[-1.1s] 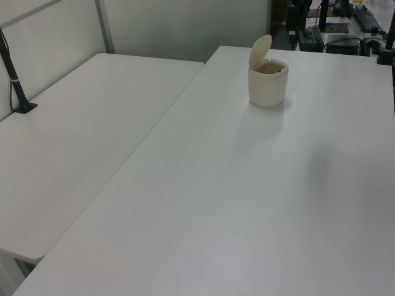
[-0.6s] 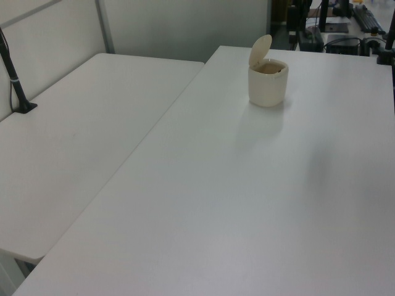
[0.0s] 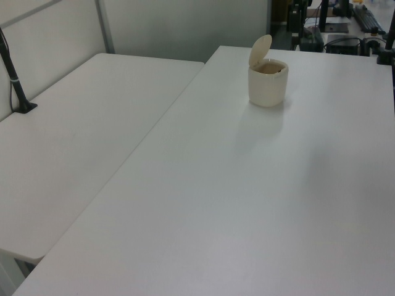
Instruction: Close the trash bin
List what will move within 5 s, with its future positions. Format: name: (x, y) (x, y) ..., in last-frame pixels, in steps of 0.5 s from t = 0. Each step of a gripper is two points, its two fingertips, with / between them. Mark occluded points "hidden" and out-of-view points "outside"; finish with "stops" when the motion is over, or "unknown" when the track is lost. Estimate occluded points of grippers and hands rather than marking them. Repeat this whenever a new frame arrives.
gripper: (299, 37)/(296, 44) (298, 41)/(298, 41) (293, 27)/(293, 27) (281, 17)/(281, 18) (267, 15)/(267, 15) (262, 31)/(262, 31) (271, 50)/(271, 50) (277, 69)/(277, 69) (277, 68)/(277, 68) (272, 57)/(271, 58) (279, 48)/(277, 52)

